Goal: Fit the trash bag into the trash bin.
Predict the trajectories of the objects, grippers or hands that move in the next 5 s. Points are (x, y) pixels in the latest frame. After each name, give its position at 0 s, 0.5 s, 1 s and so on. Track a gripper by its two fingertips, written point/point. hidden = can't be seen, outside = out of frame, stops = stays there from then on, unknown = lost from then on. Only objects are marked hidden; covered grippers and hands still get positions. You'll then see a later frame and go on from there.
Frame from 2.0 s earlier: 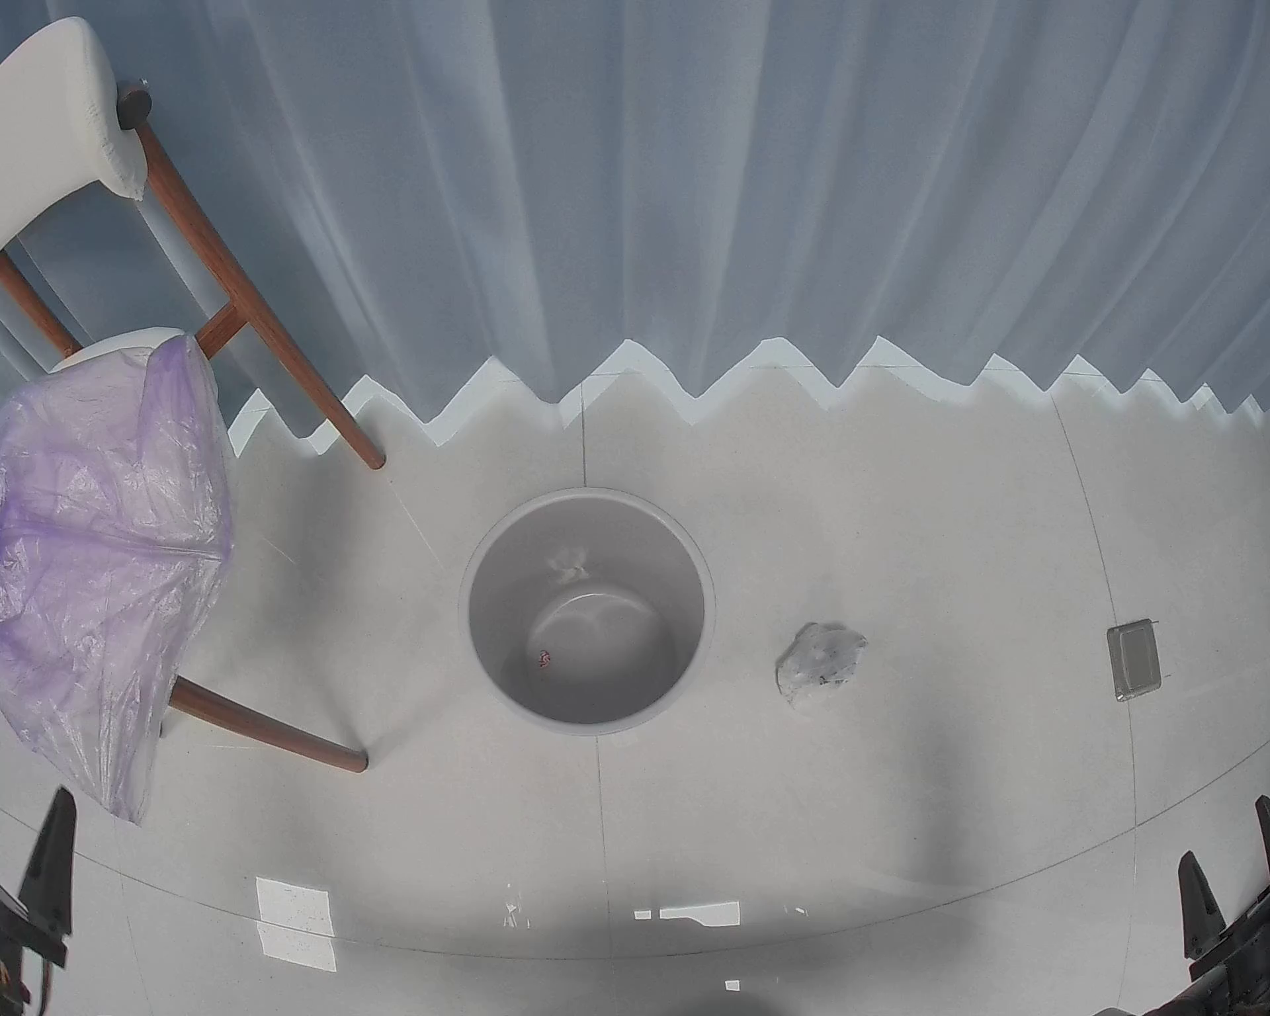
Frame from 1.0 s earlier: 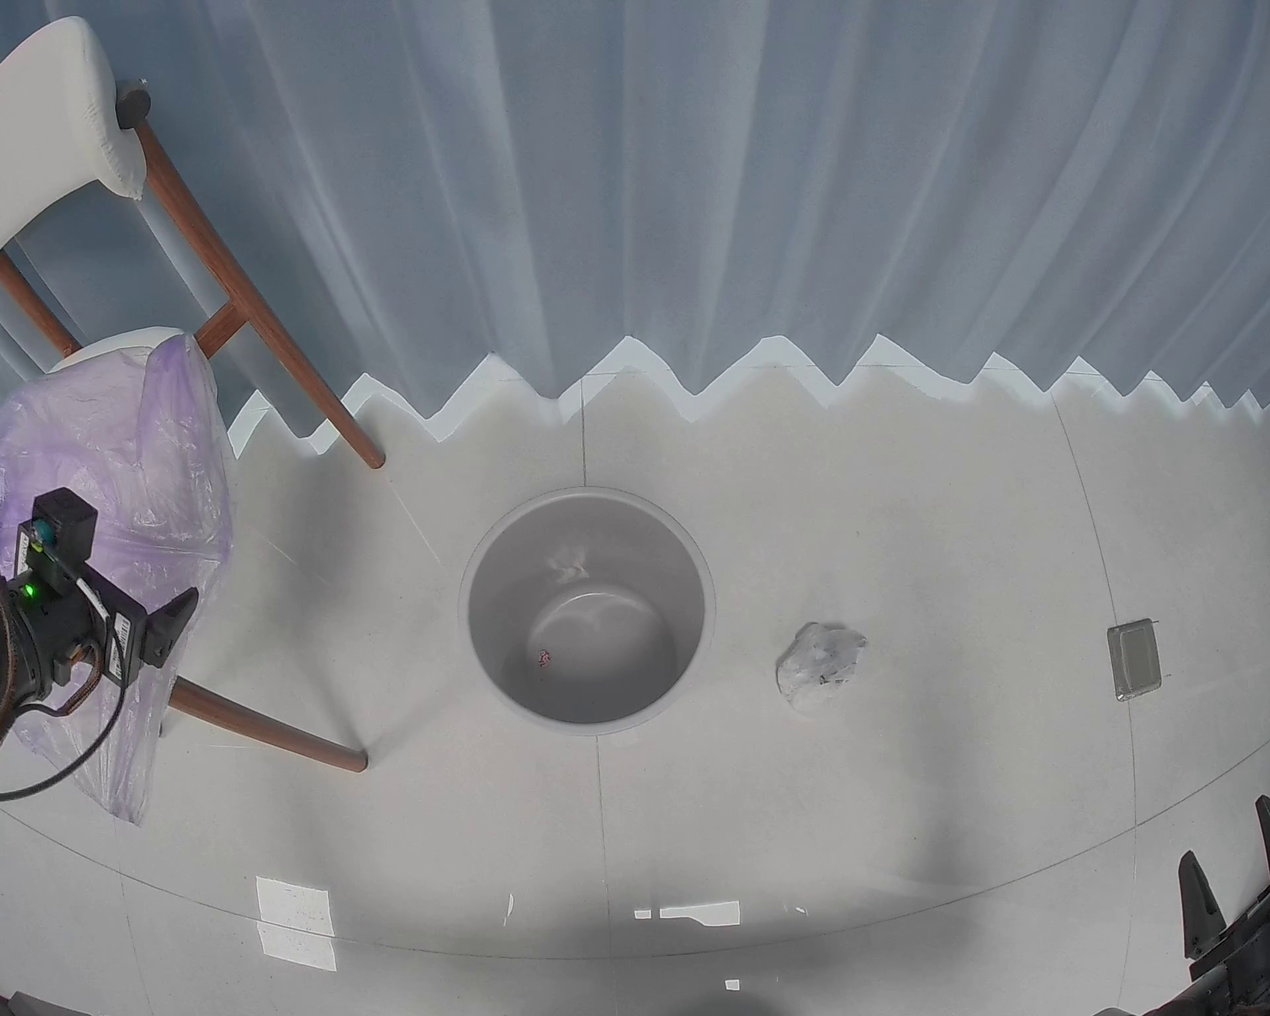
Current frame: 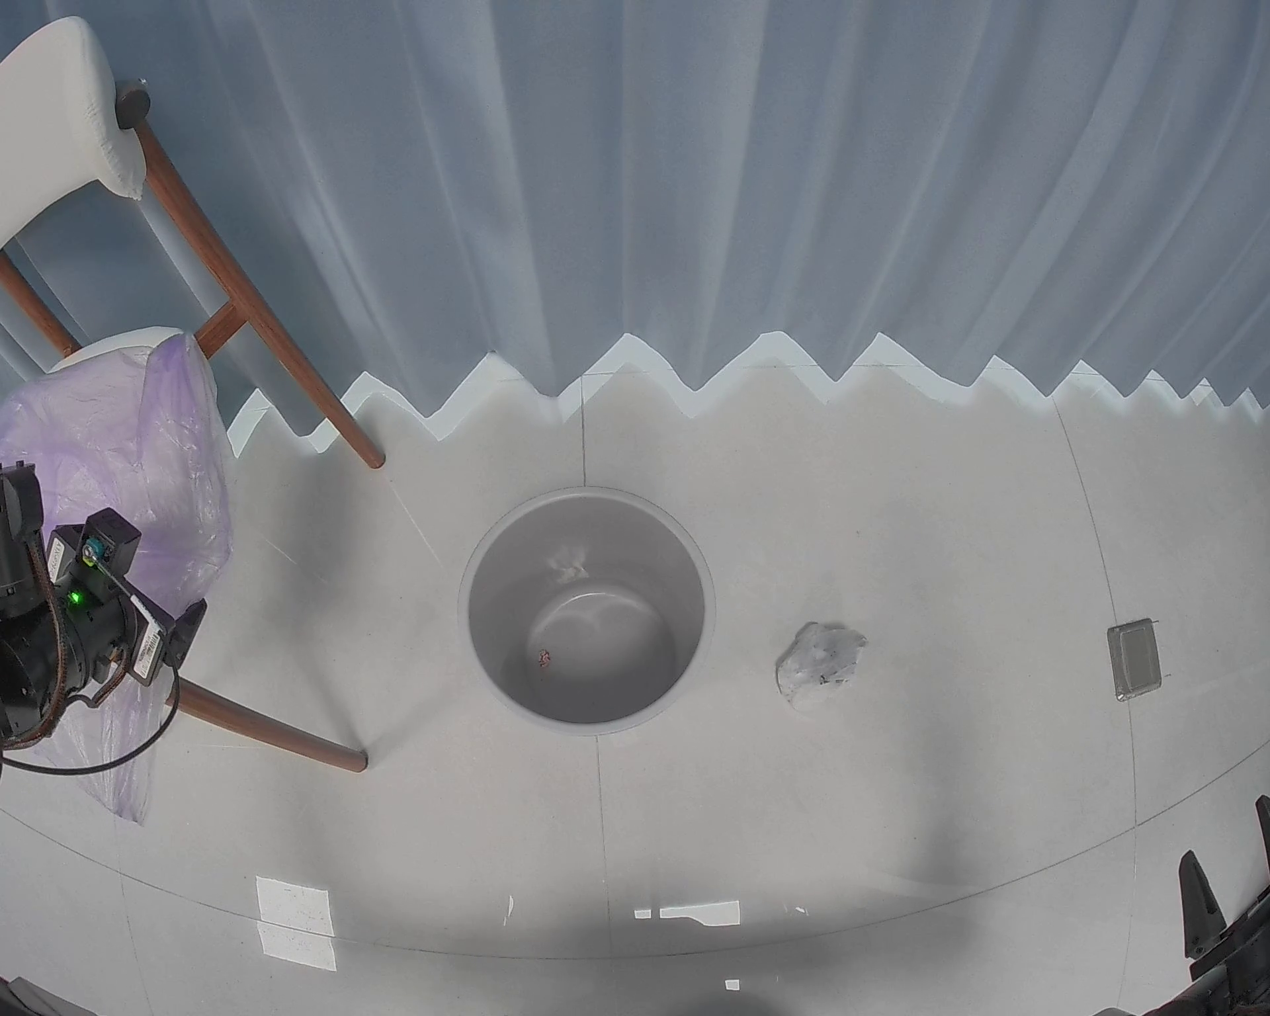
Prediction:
purple trash bag: (107, 558) (108, 552) (109, 546) (245, 533) (438, 535) (569, 540) (607, 583) (645, 625) (571, 566) (581, 615) (579, 651)
robot's left gripper: (109, 533)/(198, 604) (140, 540)/(144, 544) (145, 488)/(150, 489) (298, 414)/(303, 414) (548, 366)/(554, 362) (556, 401)/(561, 398) (643, 399)/(649, 397) (665, 511)/(671, 510) (489, 487)/(494, 486) (553, 545)/(558, 548) (528, 602)/(532, 606)
robot's right gripper: (1189, 857)/(1259, 806) (1189, 857)/(1259, 806) (1189, 857)/(1259, 806) (1190, 856)/(1259, 807) (1191, 855)/(1258, 807) (1191, 855)/(1259, 807) (1192, 854)/(1259, 807) (1193, 853)/(1260, 807) (1189, 858)/(1258, 807) (1188, 859)/(1259, 804) (1252, 737)/outside

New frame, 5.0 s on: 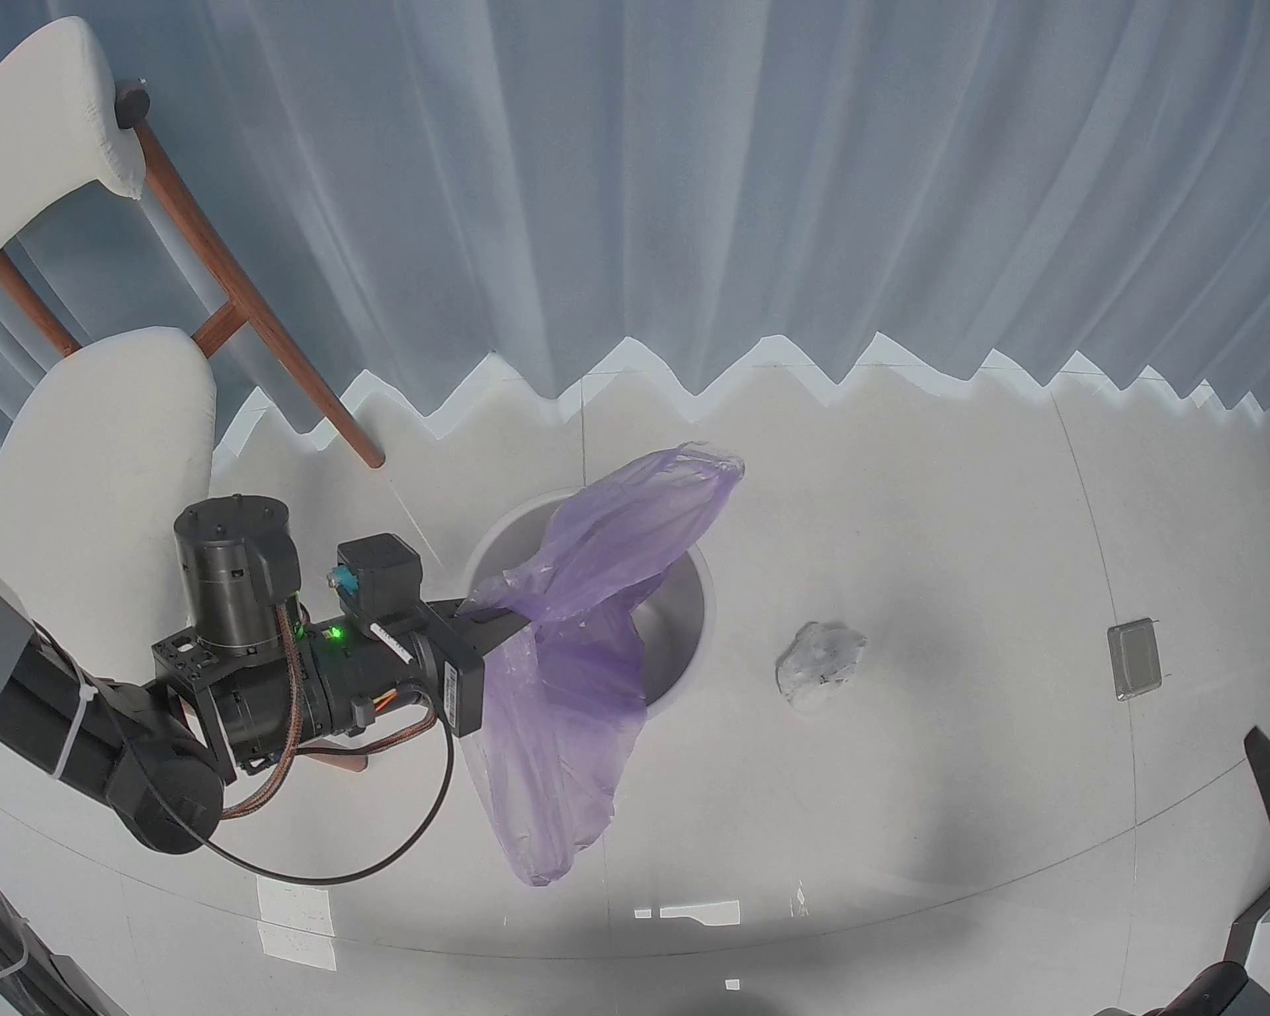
purple trash bag: (579, 651) (575, 645) (574, 641) (574, 641) (571, 643) (566, 635) (563, 641) (559, 647) (555, 651) (548, 651) (543, 638)
robot's left gripper: (528, 602)/(532, 606) (517, 606)/(522, 609) (511, 605)/(516, 609) (512, 605)/(517, 609) (513, 604)/(518, 607) (472, 552)/(565, 603) (411, 616)/(513, 650) (378, 612)/(461, 591) (420, 614)/(507, 593) (407, 600)/(490, 575) (442, 521)/(446, 519)
robot's right gripper: (1252, 737)/outside (1055, 571)/(1087, 614) (682, 543)/(759, 630) (615, 517)/(690, 603) (624, 561)/(629, 566) (629, 543)/(634, 547) (643, 564)/(648, 568) (651, 584)/(656, 587) (653, 576)/(658, 580) (659, 582)/(664, 585) (661, 516)/(666, 519)

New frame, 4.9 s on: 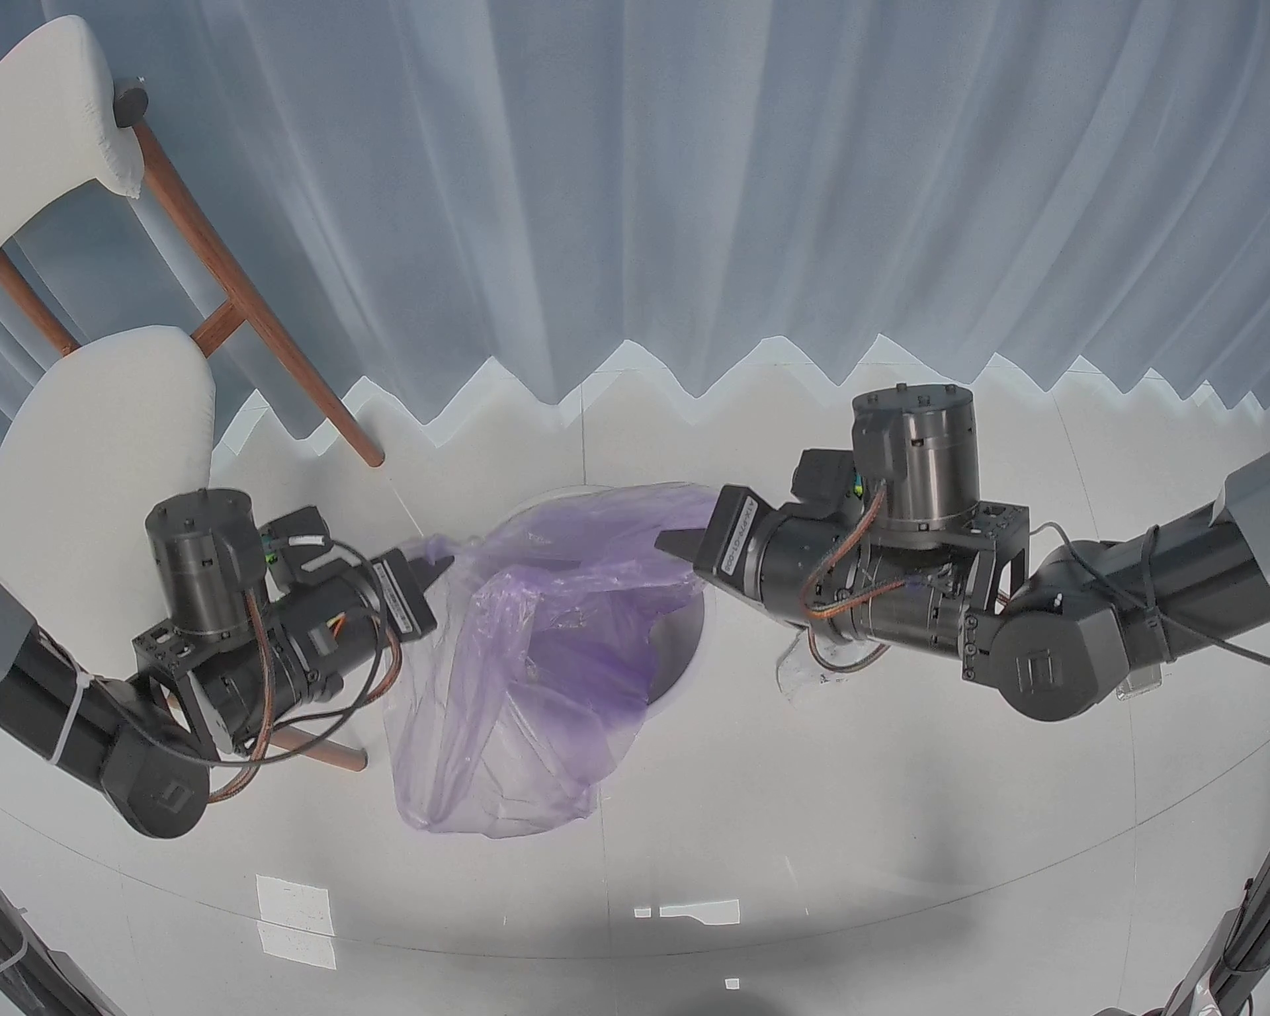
purple trash bag: (542, 651) (546, 585) (557, 570) (581, 633) (611, 599) (589, 575) (589, 585) (599, 643) (597, 641) (595, 663) (585, 687)
gray round trash bin: (587, 611) (587, 611) (587, 611) (587, 611) (587, 611) (587, 611) (585, 641) (583, 702) stops
robot's left gripper: (444, 552)/(448, 551) (442, 416)/(447, 415) (485, 425)/(489, 425) (492, 536)/(497, 536) (473, 456)/(478, 456) (451, 434)/(455, 433) (475, 428)/(480, 428) (472, 483)/(477, 482) (466, 493)/(471, 493) (431, 524)/(436, 524) (423, 564)/(427, 563)
robot's right gripper: (664, 544)/(670, 547) (636, 397)/(640, 400) (655, 519)/(660, 520) (745, 678)/(748, 677) (806, 667)/(809, 665) (762, 641)/(766, 639) (763, 656)/(767, 654) (779, 712)/(783, 710) (753, 697)/(757, 695) (758, 721)/(762, 719) (733, 762)/(737, 760)

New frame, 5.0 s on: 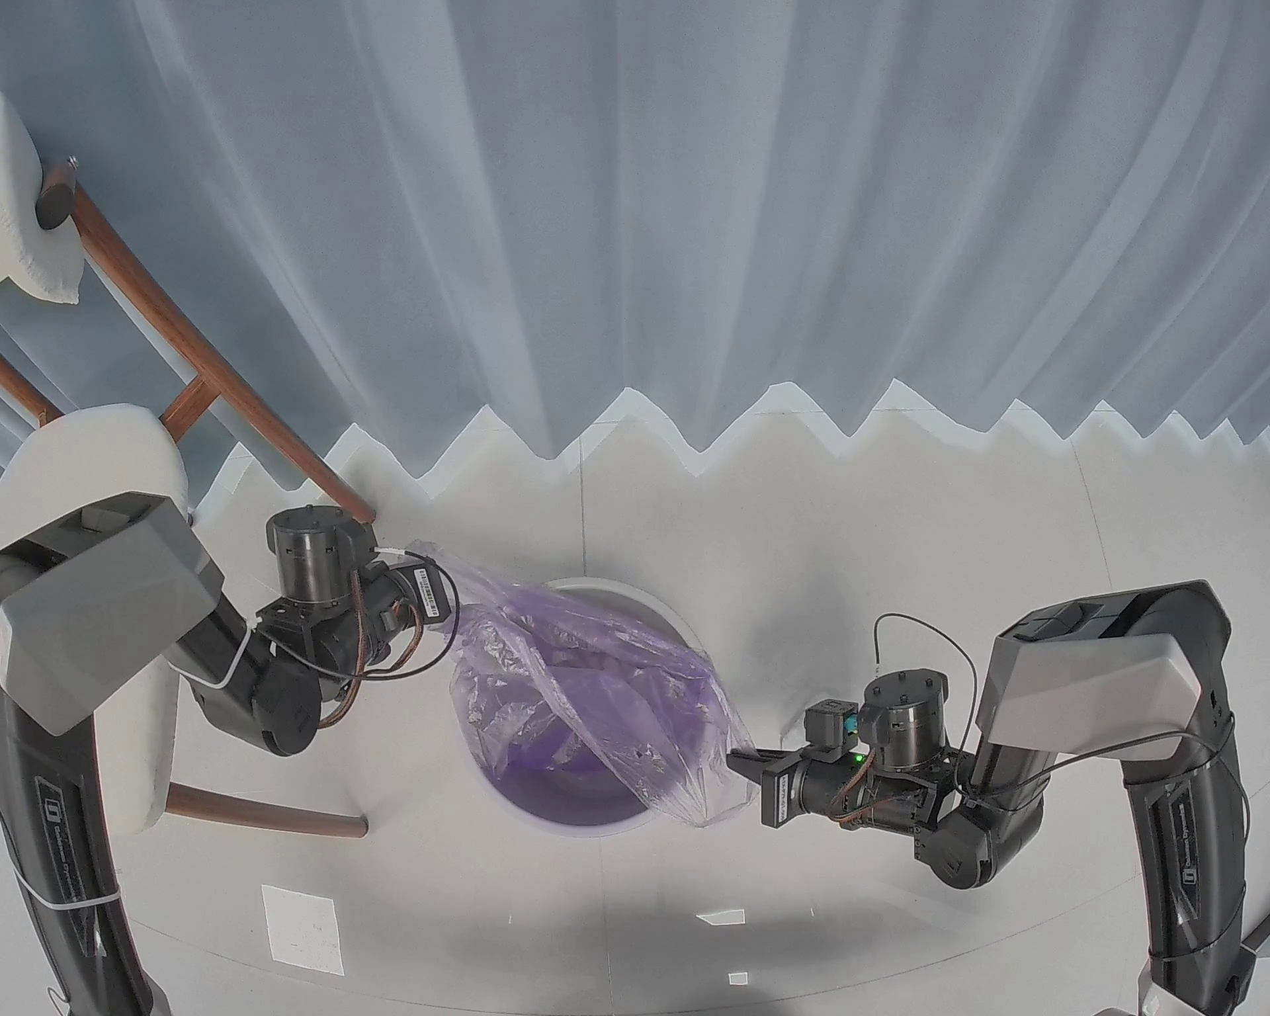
purple trash bag: (585, 687) (593, 695) (593, 697) (591, 696) (591, 696) (591, 696) (591, 696) (587, 702) (585, 738) stops
robot's left gripper: (423, 564)/(427, 563) (414, 593)/(418, 592) (364, 615)/(434, 576) (331, 607)/(380, 536) (389, 593)/(384, 481) (446, 669)/(501, 576) (473, 685)/(555, 627) (475, 785)/(480, 783) (445, 837)/(450, 836) (453, 849)/(458, 848) (456, 828)/(460, 827)
robot's right gripper: (733, 762)/(737, 760) (742, 789)/(811, 773) (813, 735)/(880, 741) (825, 711)/(891, 719) (830, 708)/(897, 719) (827, 726)/(896, 735) (809, 744)/(883, 749) (797, 751)/(872, 755) (764, 749)/(840, 751) (721, 665)/(802, 636) (628, 666)/(698, 598)

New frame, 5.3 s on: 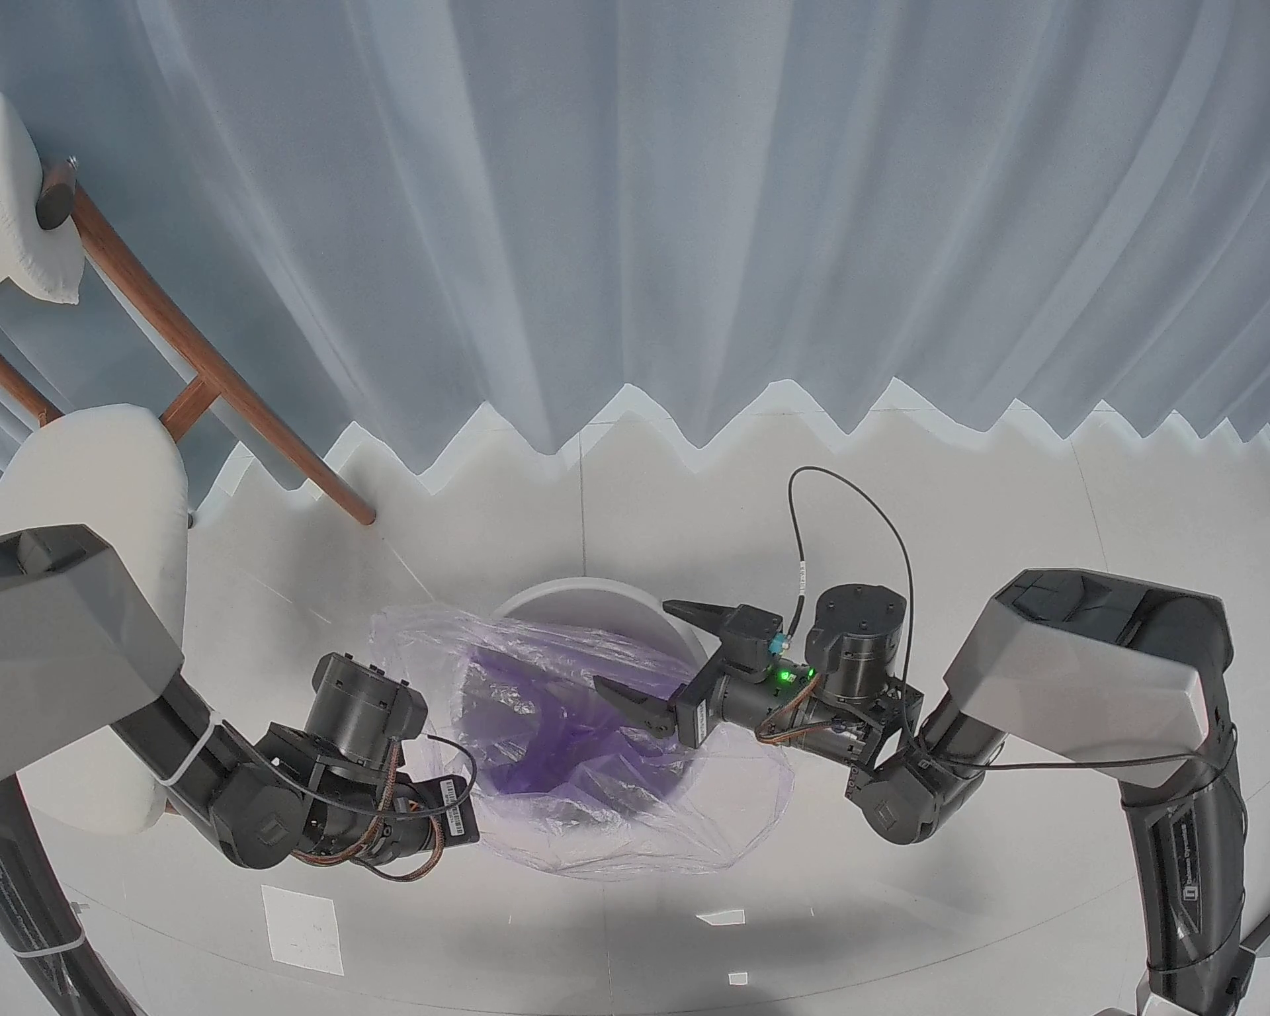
purple trash bag: (583, 738) (583, 738) (599, 714) (617, 691) (635, 667) stops
gray round trash bin: (583, 706) (583, 706) (585, 702) (600, 691) (614, 679) (623, 683) (623, 683) (625, 684) (628, 685) (631, 687) (623, 696)
robot's left gripper: (459, 824)/(464, 823) (462, 824)/(466, 823) (463, 816)/(467, 815) (471, 811)/(476, 810) (461, 801)/(517, 792) (417, 824)/(513, 812) (416, 775)/(517, 765) (395, 753)/(486, 729) (373, 755)/(459, 731) (375, 756)/(460, 732) (373, 745)/(458, 719)
robot's right gripper: (602, 683)/(669, 613) (618, 649)/(633, 634) (680, 552)/(684, 549) (695, 523)/(699, 521) (670, 514)/(725, 493) (682, 577)/(750, 556) (733, 551)/(806, 552) (684, 659)/(775, 667) (681, 729)/(769, 718) (693, 672)/(779, 669) (711, 680)/(730, 677)

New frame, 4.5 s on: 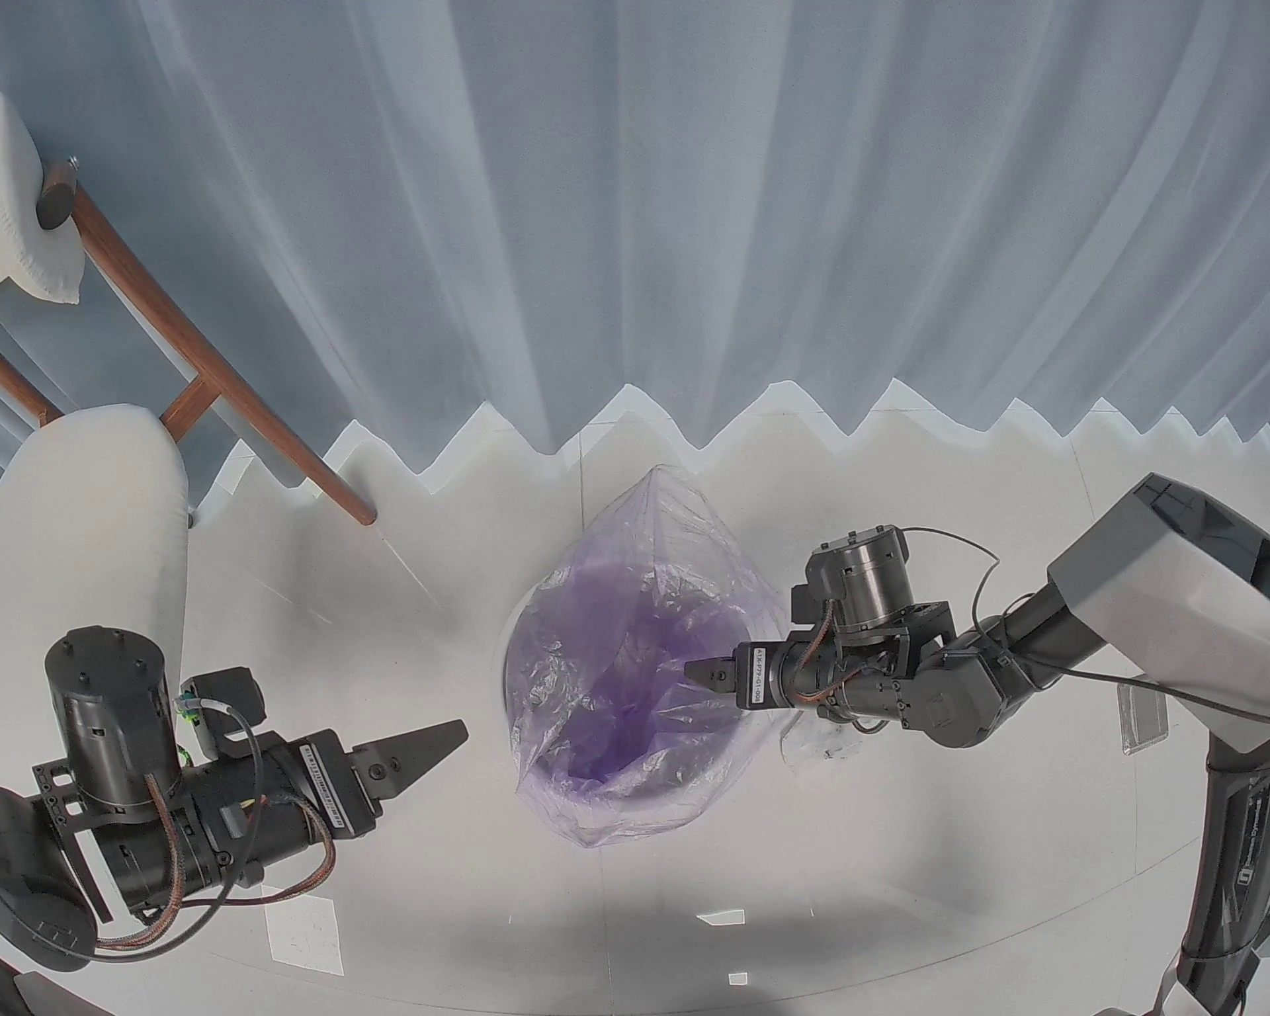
purple trash bag: (643, 665) (637, 672) (631, 679) (625, 687) (619, 673) (614, 659) (615, 642) (631, 621) (629, 609) (625, 630) (620, 646)
gray round trash bin: (631, 687) (623, 696) (615, 705) (607, 714) (611, 699) (614, 685) (611, 648) (619, 589) (627, 583) (620, 601) (612, 613)
robot's left gripper: (375, 756)/(460, 732) (373, 745)/(458, 719) (406, 691)/(506, 685) (479, 639)/(601, 644) (554, 654)/(571, 658) (412, 622)/(418, 623) (398, 615)/(404, 616) (419, 655)/(424, 656) (306, 656)/(412, 665) (385, 601)/(500, 657) (578, 651)/(698, 740)
robot's right gripper: (693, 672)/(779, 669) (711, 680)/(730, 677) (723, 675)/(734, 673) (721, 665)/(734, 662) (722, 663)/(736, 660) (749, 636)/(762, 633) (744, 601)/(757, 600) (767, 565)/(780, 567) (773, 559)/(786, 561) (763, 577)/(776, 578) (746, 588)/(759, 589)

